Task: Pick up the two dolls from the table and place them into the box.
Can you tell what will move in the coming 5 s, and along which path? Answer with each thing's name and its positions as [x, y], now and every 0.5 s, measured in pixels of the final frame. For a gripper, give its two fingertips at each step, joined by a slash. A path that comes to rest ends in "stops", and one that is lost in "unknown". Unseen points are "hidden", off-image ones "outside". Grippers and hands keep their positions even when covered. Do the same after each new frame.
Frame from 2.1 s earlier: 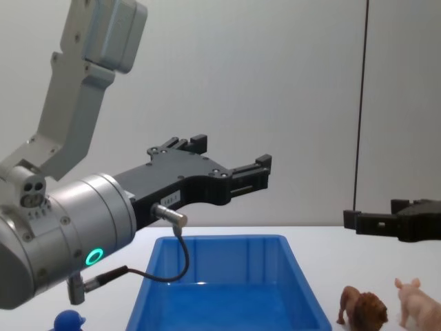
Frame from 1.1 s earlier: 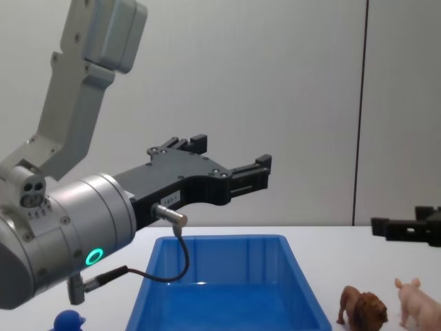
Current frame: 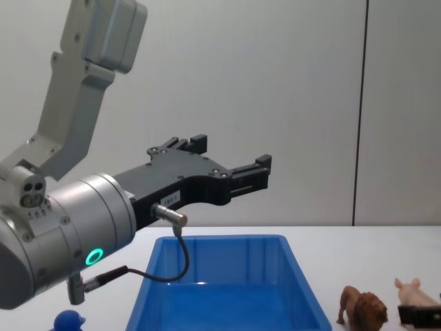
pink toy pig: [423, 309] [417, 288] [411, 268] [368, 218] [302, 213] [255, 291] [248, 310] stops
robot's right gripper: [405, 312]/outside [413, 323]/[436, 315] [412, 287]/[428, 281] [369, 223]/[383, 217] [305, 221]/[318, 216] [248, 234]/[268, 226] [259, 237]/[293, 220] [308, 250]/[343, 231] [339, 276]/[373, 255] [354, 306]/[384, 286] [369, 317]/[384, 306]

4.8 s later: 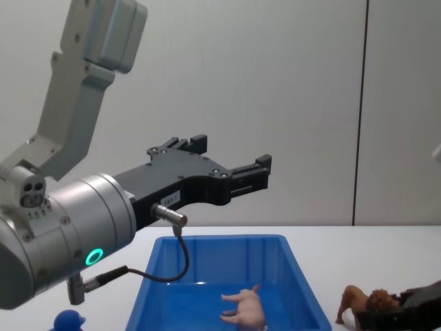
pink toy pig: [248, 310] [248, 310] [236, 310] [223, 310] [213, 310] stops
brown toy lion: [368, 308] [367, 297] [332, 300] [297, 304] [268, 307] [262, 311] [258, 314] stops
robot's left gripper: [205, 142]/[266, 162] [205, 142]/[266, 162] [205, 142]/[266, 162] [205, 142]/[266, 162] [205, 142]/[266, 162] [205, 142]/[266, 162] [203, 144]/[264, 165] [154, 167]/[216, 188] [82, 214]/[148, 234] [50, 262]/[115, 281] [37, 299]/[100, 318]
robot's right gripper: [364, 316]/[384, 302] [367, 303]/[382, 292] [337, 234]/[351, 224] [274, 203]/[289, 195] [242, 227]/[271, 208] [276, 230]/[305, 208] [317, 227]/[344, 207] [329, 226]/[356, 206] [333, 225]/[360, 206] stops

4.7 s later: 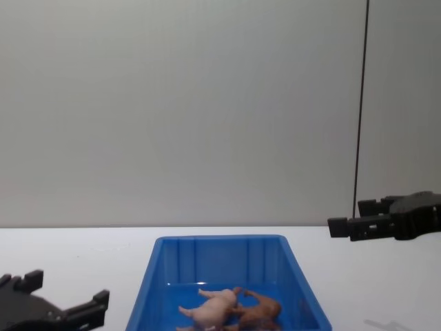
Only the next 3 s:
blue rubber duck: hidden [68, 329] [68, 329] [84, 292] [100, 255] [179, 205] [211, 277]
robot's left gripper: [42, 281]/[106, 299] [40, 305]/[101, 324] [59, 319]/outside [71, 314]/[88, 321] [102, 240]/[114, 246] [177, 180]/[196, 188] [226, 142]/[273, 160]

